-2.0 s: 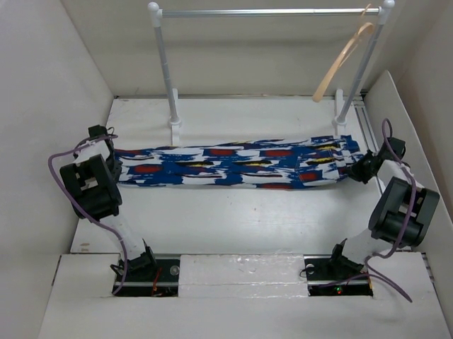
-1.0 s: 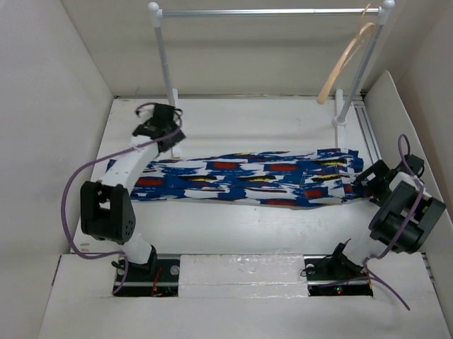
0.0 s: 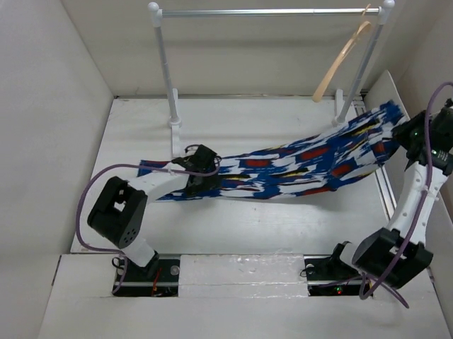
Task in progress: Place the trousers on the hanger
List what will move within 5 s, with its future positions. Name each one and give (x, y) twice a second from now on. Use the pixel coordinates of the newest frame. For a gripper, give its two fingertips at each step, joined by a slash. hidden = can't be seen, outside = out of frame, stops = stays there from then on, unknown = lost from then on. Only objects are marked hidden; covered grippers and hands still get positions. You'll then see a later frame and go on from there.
blue patterned trousers: (287, 166) (278, 165) (239, 170) (224, 176) (224, 176) (222, 178) (219, 181) stops
beige clothes hanger: (344, 56) (341, 55) (343, 56) (356, 58) (356, 56) (352, 52) (354, 52) (351, 52) (351, 53) (347, 52) (347, 51)
robot's left gripper: (197, 193)/(215, 188) (231, 188)/(251, 187) (142, 145)/(159, 130) (129, 150)/(146, 133) (177, 178)/(193, 168) (171, 182)/(186, 171) (161, 170)/(167, 166) (230, 161)/(232, 160) (232, 170)/(233, 170) (232, 170)/(233, 170) (230, 161)/(239, 161)
robot's right gripper: (397, 129)/(399, 131) (333, 106)/(335, 106) (226, 113)/(229, 112) (154, 188)/(172, 175) (259, 158)/(267, 156) (280, 189)/(284, 189) (269, 179)/(289, 175) (356, 51)/(377, 48) (367, 67)/(387, 66) (349, 69)/(351, 68) (349, 62)/(352, 61)

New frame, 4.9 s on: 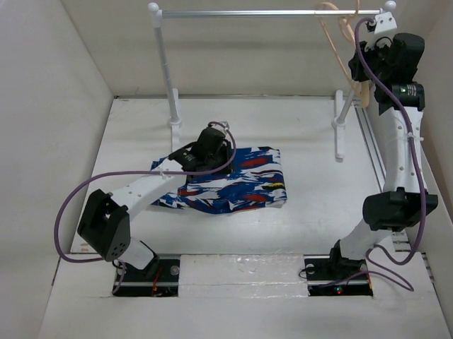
beige clothes hanger: (348, 48) (338, 70) (316, 105) (298, 142) (290, 158) (290, 172) (286, 186) (282, 185) (280, 178) stops
robot's left gripper: (230, 168)/(235, 168) (241, 127)/(256, 127) (264, 113)/(282, 113) (276, 118)/(293, 116) (277, 119)/(288, 118) (278, 130)/(280, 130) (279, 158)/(280, 158) (271, 169)/(272, 168) (257, 161)/(258, 160) (262, 168)/(263, 167) (258, 168)/(259, 167)
robot's right gripper: (350, 60)/(353, 60) (342, 76)/(345, 75) (318, 113)/(321, 112) (296, 149)/(299, 148) (291, 162)/(293, 160) (292, 170)/(295, 169) (287, 189)/(307, 180) (291, 178)/(291, 178) (286, 180)/(291, 179) (279, 180)/(287, 179) (277, 181)/(277, 181)

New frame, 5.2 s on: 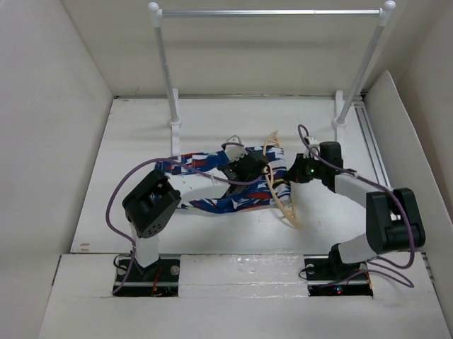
blue patterned trousers: (223, 180) (253, 174) (251, 174) (250, 174) (246, 166) (243, 156) (250, 148) (259, 130) (293, 104) (323, 89) (331, 81)
beige clothes hanger: (280, 180) (252, 182) (249, 181) (247, 179) (250, 162) (253, 148) (258, 140) (268, 116) (298, 85) (327, 65) (337, 56)
robot's left gripper: (253, 168)/(254, 168) (230, 165)/(232, 164) (235, 159)/(236, 158) (239, 153)/(240, 153) (243, 132)/(244, 131) (249, 105)/(251, 105) (253, 108)/(255, 108) (238, 92)/(266, 89) (198, 77)/(232, 69) (212, 140)/(242, 137) (220, 146)/(249, 143)
robot's right gripper: (284, 176)/(284, 176) (311, 167)/(311, 167) (309, 170)/(309, 170) (308, 171)/(308, 171) (297, 167)/(311, 166) (258, 159)/(269, 144) (235, 164)/(237, 161) (239, 154)/(240, 154) (277, 86)/(277, 86) (312, 65)/(312, 65) (314, 58)/(314, 58)

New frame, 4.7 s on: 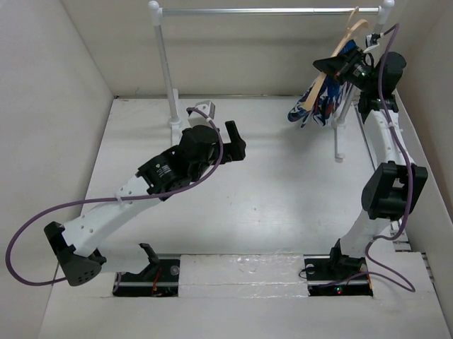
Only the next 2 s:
blue patterned trousers: (328, 88) (333, 76) (337, 80) (334, 86) (333, 88)
beige clothes hanger: (334, 62) (340, 51) (344, 58) (347, 62) (348, 63)
robot's right gripper: (314, 61)/(315, 62) (321, 50)/(321, 50) (329, 57)/(329, 57) (346, 52)/(354, 60) (335, 114)/(355, 119)

